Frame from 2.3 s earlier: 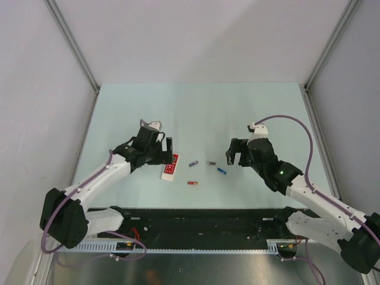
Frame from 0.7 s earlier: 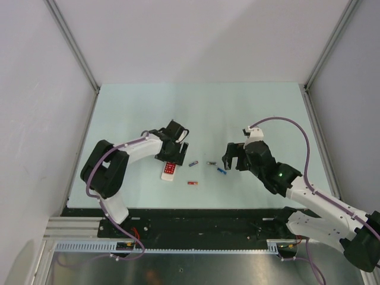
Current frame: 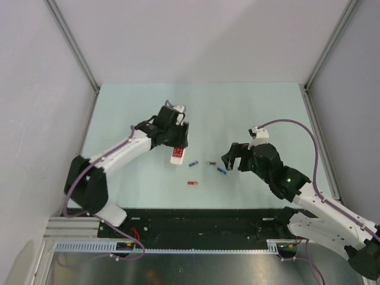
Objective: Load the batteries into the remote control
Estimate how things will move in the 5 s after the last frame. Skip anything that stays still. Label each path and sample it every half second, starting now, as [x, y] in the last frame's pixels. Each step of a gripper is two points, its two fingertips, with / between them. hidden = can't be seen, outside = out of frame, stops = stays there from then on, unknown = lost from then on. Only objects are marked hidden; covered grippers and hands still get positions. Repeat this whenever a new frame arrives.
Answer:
white remote control with red keypad: [179, 149] [199, 131] [207, 131] [208, 133] [209, 136] [210, 140] [211, 143] [211, 141] [211, 141] [205, 136] [201, 137]
robot's left gripper: [176, 143]/[187, 145] [200, 123]/[207, 124] [207, 120]/[209, 123] [210, 125]/[212, 128] [210, 125]/[212, 129] [202, 123]/[207, 127] [202, 133]/[213, 137] [208, 138]/[216, 140] [213, 138]/[216, 138] [211, 134]/[212, 134] [205, 135]/[206, 135]
robot's right gripper: [223, 157]/[241, 155] [217, 145]/[228, 142] [212, 146]/[217, 142] [206, 145]/[209, 141] [204, 148]/[206, 144] [206, 149]/[213, 144] [207, 157]/[219, 152] [207, 154]/[218, 149] [206, 154]/[217, 149] [206, 154]/[225, 146] [217, 146]/[229, 147]

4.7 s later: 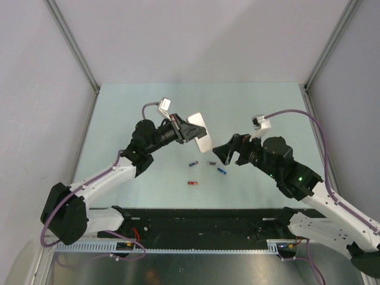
white remote control with red keypad: [200, 132] [202, 141] [204, 143] [203, 143] [203, 142] [202, 142] [197, 132] [197, 131] [198, 134] stops
white battery cover: [204, 146] [206, 155] [207, 157] [206, 157] [206, 157] [205, 157] [203, 145] [203, 145] [203, 147] stops
robot's left gripper: [204, 128]/[205, 128] [207, 137]/[207, 137] [209, 138]/[209, 138] [209, 138]/[209, 138] [208, 138]/[208, 137] [207, 137]/[207, 137] [201, 126]/[201, 126] [201, 126]/[201, 125] [203, 129]/[204, 128] stops
robot's right gripper: [214, 148]/[231, 145] [210, 148]/[218, 148] [206, 152]/[210, 152] [203, 153]/[205, 153] [203, 153]/[204, 153] [202, 153]/[204, 153] [201, 164]/[205, 164] [201, 154]/[206, 157] [200, 146]/[203, 149] stops

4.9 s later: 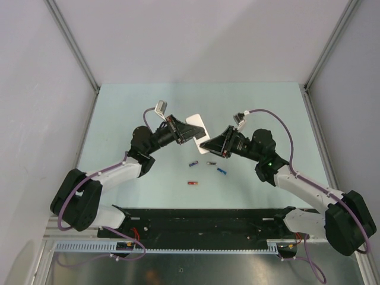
white remote control with red keypad: [198, 134] [198, 136] [197, 135] [199, 138] [199, 139] [199, 140] [198, 141] [198, 142] stops
robot's left gripper: [203, 129]/[204, 128] [202, 130]/[202, 130] [202, 129]/[202, 129] [202, 132]/[202, 132] [202, 133]/[202, 132] [201, 132]/[202, 131] [201, 136]/[202, 134] stops
robot's right gripper: [201, 145]/[202, 146] [201, 149]/[202, 149] [201, 148]/[203, 150] [202, 147]/[205, 151] [204, 149]/[210, 155] [203, 152]/[218, 152] [200, 161]/[220, 153] [199, 161]/[217, 152] [199, 161]/[212, 154] [201, 160]/[211, 155] [205, 159]/[216, 154]

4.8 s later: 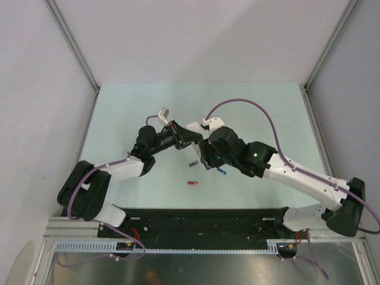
white remote control with red keypad: [198, 141] [191, 143] [183, 155] [180, 162] [180, 164] [180, 167] [178, 168] [178, 170] [180, 172] stops
robot's left gripper: [201, 136]/[201, 135] [194, 139]/[194, 138] [185, 153]/[185, 153] [183, 155]/[183, 155] [183, 158]/[184, 157] [183, 162]/[183, 161] [181, 163]/[181, 162] [179, 163]/[180, 163] [183, 166]/[184, 166] stops
robot's right gripper: [203, 160]/[213, 154] [227, 152]/[237, 150] [234, 153]/[244, 152] [235, 155]/[245, 154] [231, 152]/[248, 152] [218, 168]/[234, 163] [220, 162]/[239, 160] [228, 161]/[238, 162] [218, 166]/[227, 163] [217, 165]/[223, 161] [215, 169]/[220, 165]

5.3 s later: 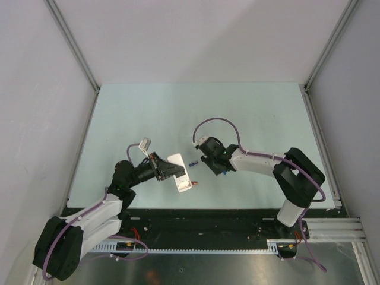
white remote control with red keypad: [179, 173] [179, 173] [179, 173] [186, 162] [192, 149] [196, 156] [197, 159] [198, 161] [198, 160] [198, 159] [196, 157]
robot's left gripper: [183, 167]/[183, 167] [183, 168]/[183, 168] [183, 168]/[183, 167] [191, 158]/[191, 157] [198, 145]/[198, 145] [201, 156]/[202, 155] [204, 161]/[204, 160] [204, 161]/[205, 161] [205, 160]/[205, 160] [204, 159]/[205, 159] [203, 155]/[204, 156]
robot's right gripper: [216, 170]/[219, 167] [218, 170]/[220, 168] [219, 167]/[220, 167] [209, 162]/[210, 161] [197, 175]/[198, 174] [187, 176]/[187, 174] [184, 178]/[184, 177] [186, 179]/[186, 178] [186, 178]/[186, 177] [189, 176]/[189, 175] [189, 174]/[189, 173]

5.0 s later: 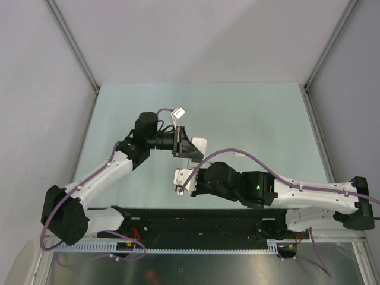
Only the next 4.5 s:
white remote control with red keypad: [197, 157] [195, 155] [193, 154] [192, 152] [191, 151] stops
robot's left gripper: [203, 156]/[204, 156] [202, 154]/[202, 154] [199, 151]/[200, 152] [198, 150]/[198, 150] [196, 149]/[197, 149] stops
robot's right gripper: [189, 174]/[189, 173] [188, 173]/[188, 172] [186, 171]/[187, 170] [186, 170]/[186, 169] [186, 169]/[186, 168] [186, 170]/[186, 168] [184, 169]/[185, 168] [183, 169]/[184, 168] [184, 170]/[184, 167] [187, 171]/[187, 166]

